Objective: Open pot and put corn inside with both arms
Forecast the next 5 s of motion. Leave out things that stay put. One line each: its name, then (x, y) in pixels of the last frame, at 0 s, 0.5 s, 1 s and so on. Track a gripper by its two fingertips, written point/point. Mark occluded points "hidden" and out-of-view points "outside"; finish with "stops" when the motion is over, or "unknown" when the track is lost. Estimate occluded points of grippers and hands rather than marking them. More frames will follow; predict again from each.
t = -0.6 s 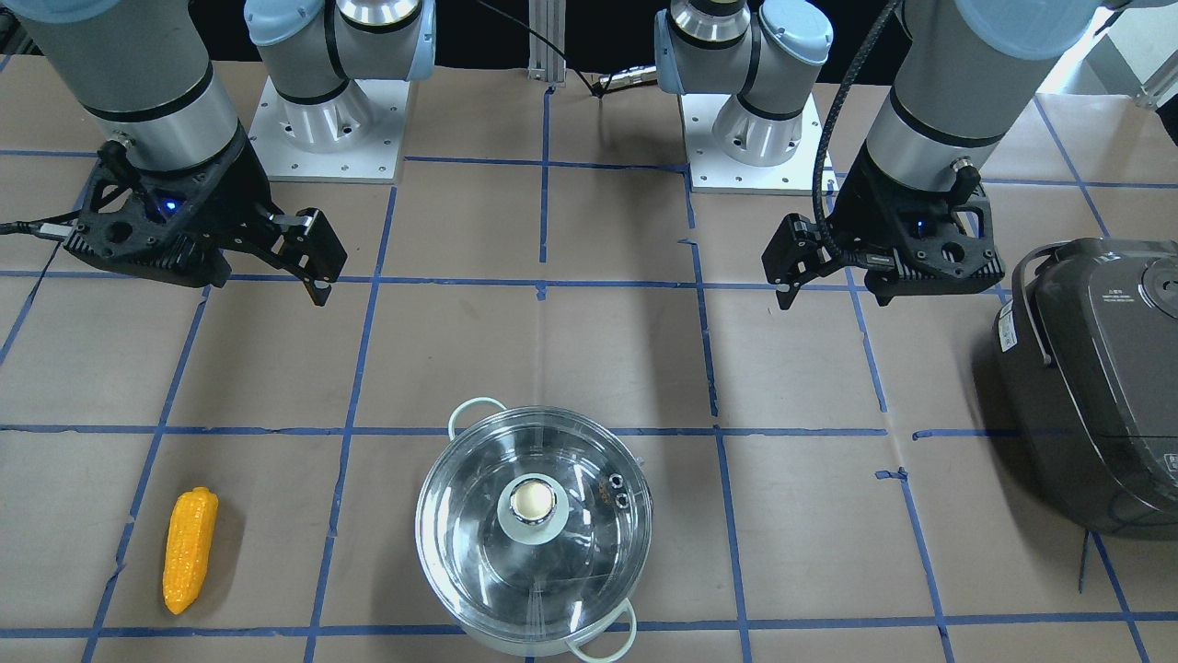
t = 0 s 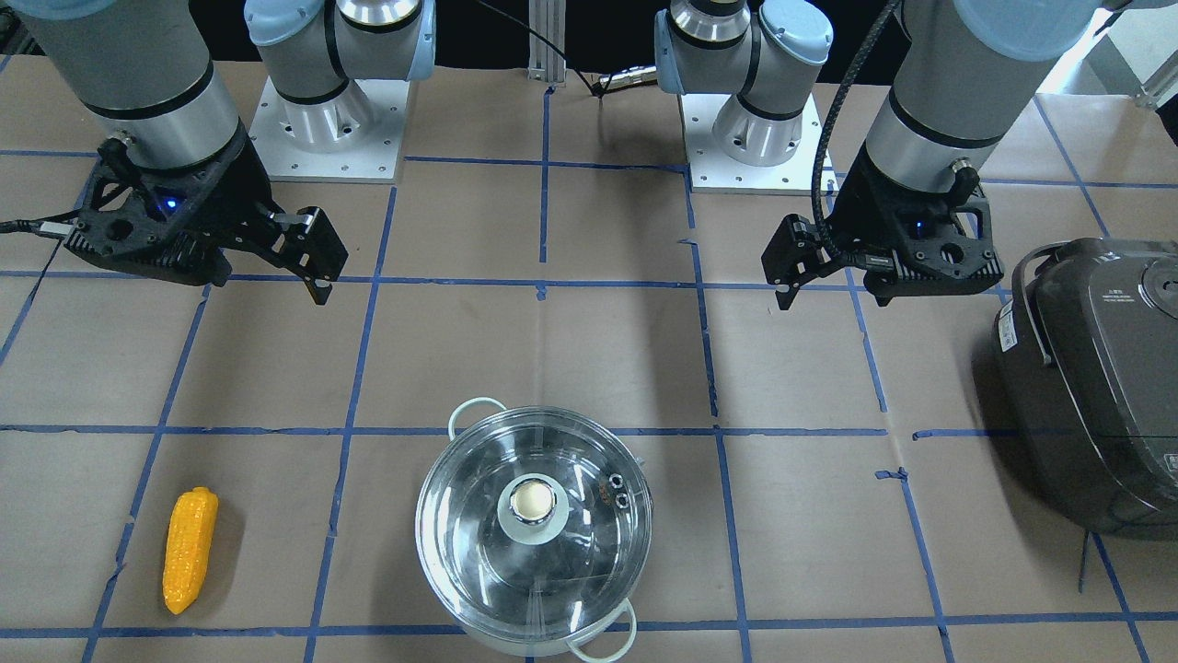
yellow corn cob: (190, 549) (190, 549) (190, 549) (191, 549) (206, 545) (221, 541) (251, 540) (357, 552) (462, 564) (532, 559) (530, 555)
glass pot lid: (534, 525) (534, 525) (534, 525) (534, 525) (532, 524) (531, 524) (550, 522) (671, 513) (791, 504) (875, 526) (860, 536)
robot's left gripper: (870, 302)/(782, 305) (853, 322)/(761, 324) (714, 412)/(619, 408) (610, 487)/(519, 487) (568, 513)/(481, 518) (546, 509)/(492, 512) (557, 487)/(508, 490) (711, 449)/(658, 450) (896, 475)/(852, 478) (901, 517)/(863, 520) (869, 535)/(834, 537)
robot's right gripper: (306, 299)/(210, 283) (223, 383)/(124, 369) (197, 507)/(112, 501) (224, 529)/(152, 526) (215, 531)/(170, 530) (206, 521)/(169, 521) (300, 514)/(258, 516) (413, 541)/(372, 544) (541, 546)/(504, 549) (544, 527)/(505, 531) (558, 517)/(479, 527)

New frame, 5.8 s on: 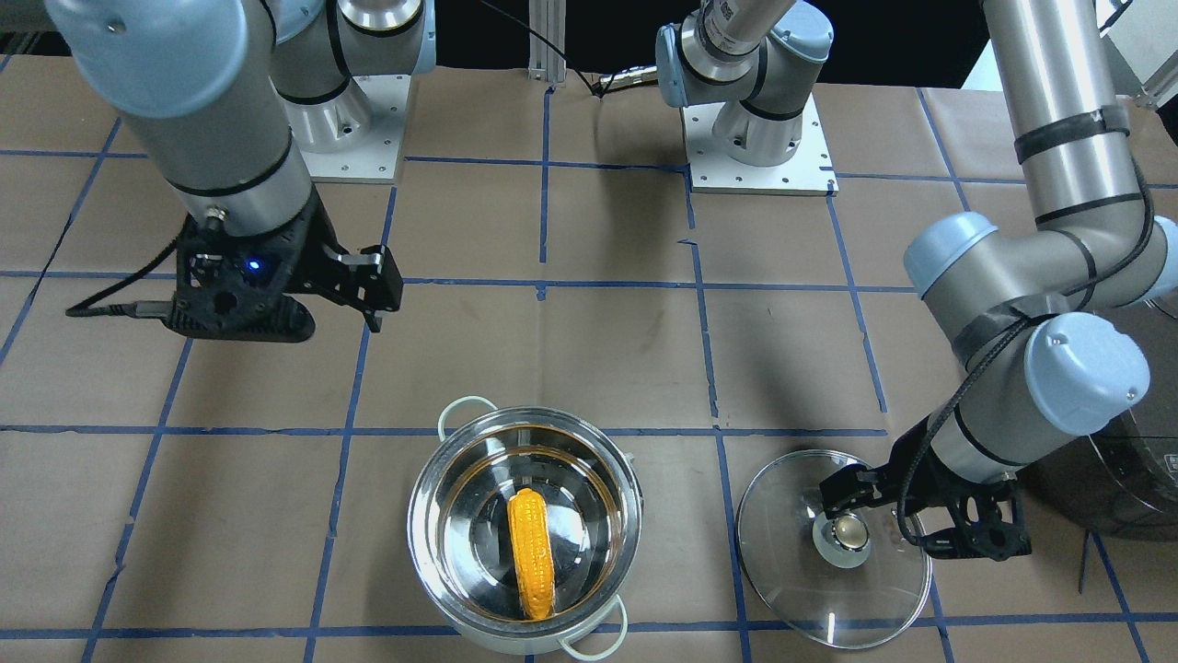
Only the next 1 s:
robot's left gripper: (897, 506)/(828, 509) (918, 356)/(838, 357) (893, 316)/(807, 318)
robot's right gripper: (373, 322)/(281, 318) (356, 255)/(264, 249) (355, 253)/(263, 248)

